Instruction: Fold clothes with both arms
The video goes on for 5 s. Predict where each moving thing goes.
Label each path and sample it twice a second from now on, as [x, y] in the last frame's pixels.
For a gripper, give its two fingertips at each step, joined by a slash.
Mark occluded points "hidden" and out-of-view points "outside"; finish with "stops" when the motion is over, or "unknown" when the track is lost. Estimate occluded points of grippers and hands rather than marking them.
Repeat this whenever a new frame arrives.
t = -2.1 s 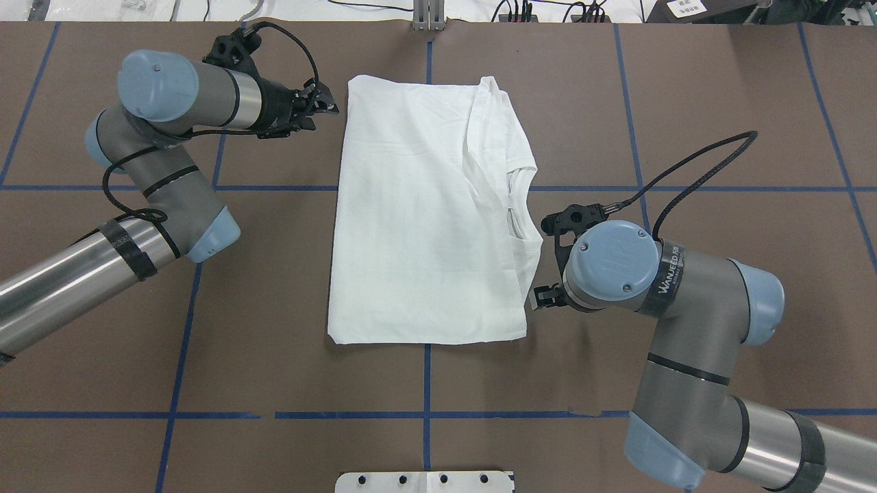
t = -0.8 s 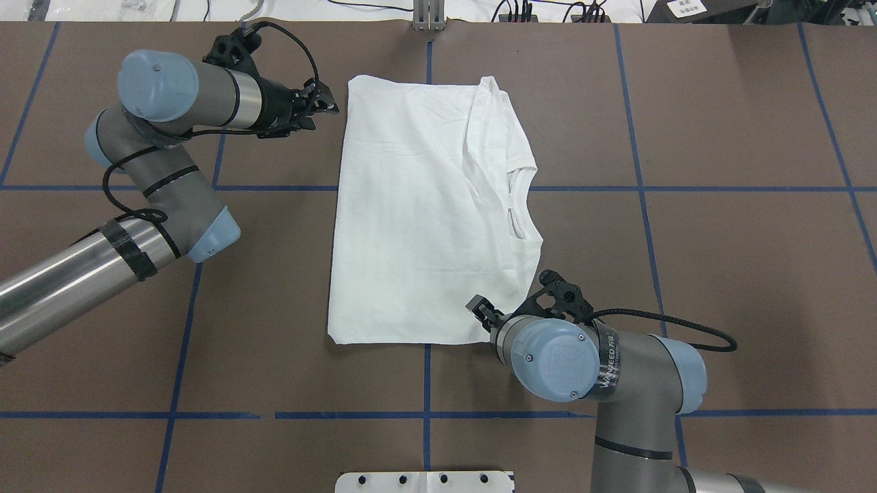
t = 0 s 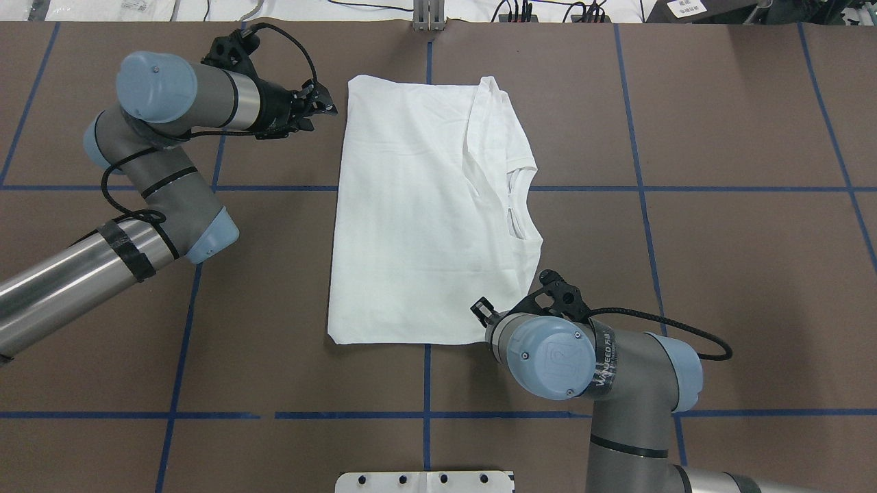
white T-shirt: [430, 211] [430, 211] [431, 212] [442, 245] [449, 262] [456, 268] [456, 268] [456, 268] [456, 268] [456, 285] [458, 281]
robot's left gripper: [315, 125]/[337, 110] [316, 125]/[338, 110] [321, 122]/[343, 106] [317, 149]/[340, 130] [327, 269]/[355, 247] [331, 374]/[364, 349] [339, 408]/[372, 384] [344, 410]/[369, 393] [361, 403]/[362, 403] [360, 405]/[361, 405] [363, 418]/[364, 418]
robot's right gripper: [493, 328]/[496, 331] [491, 320]/[492, 321] [494, 331]/[495, 332] [503, 368]/[504, 369] [516, 390]/[517, 391] [521, 391]/[522, 393] [521, 392]/[522, 393] [521, 391]/[522, 393] [520, 391]/[521, 392] [518, 405]/[519, 407] [530, 425]/[531, 426]

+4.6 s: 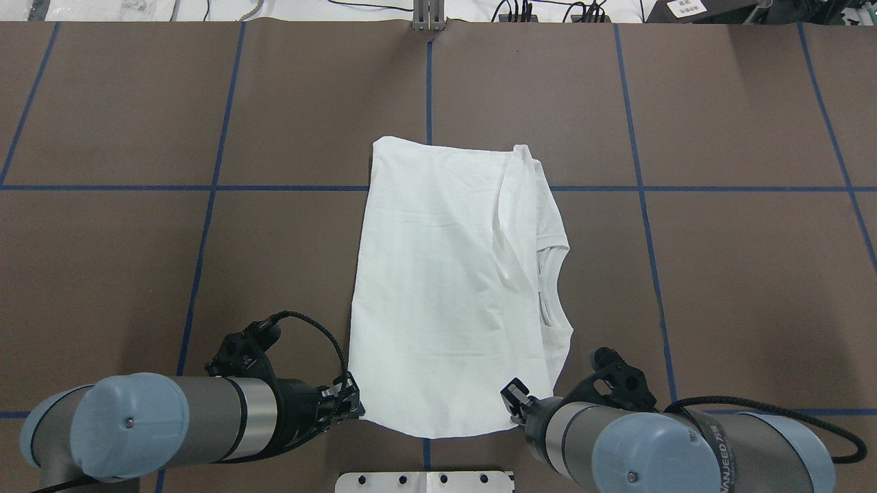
white T-shirt: [456, 290] [459, 278] [461, 265] [463, 253] [454, 238] stops
robot's left gripper: [361, 408]/[361, 408] [365, 422]/[365, 421] [369, 348]/[370, 347] [368, 221]/[369, 221] [359, 174]/[360, 173] [318, 128]/[343, 112] [250, 100]/[278, 90] [96, 62]/[126, 65] outside outside outside
robot's right gripper: [518, 414]/[519, 416] [533, 424]/[534, 426] [540, 338]/[541, 339] [535, 227]/[536, 228] [522, 177]/[527, 181] [564, 108]/[597, 123] [649, 80]/[696, 95] [791, 67]/[842, 71] outside outside outside

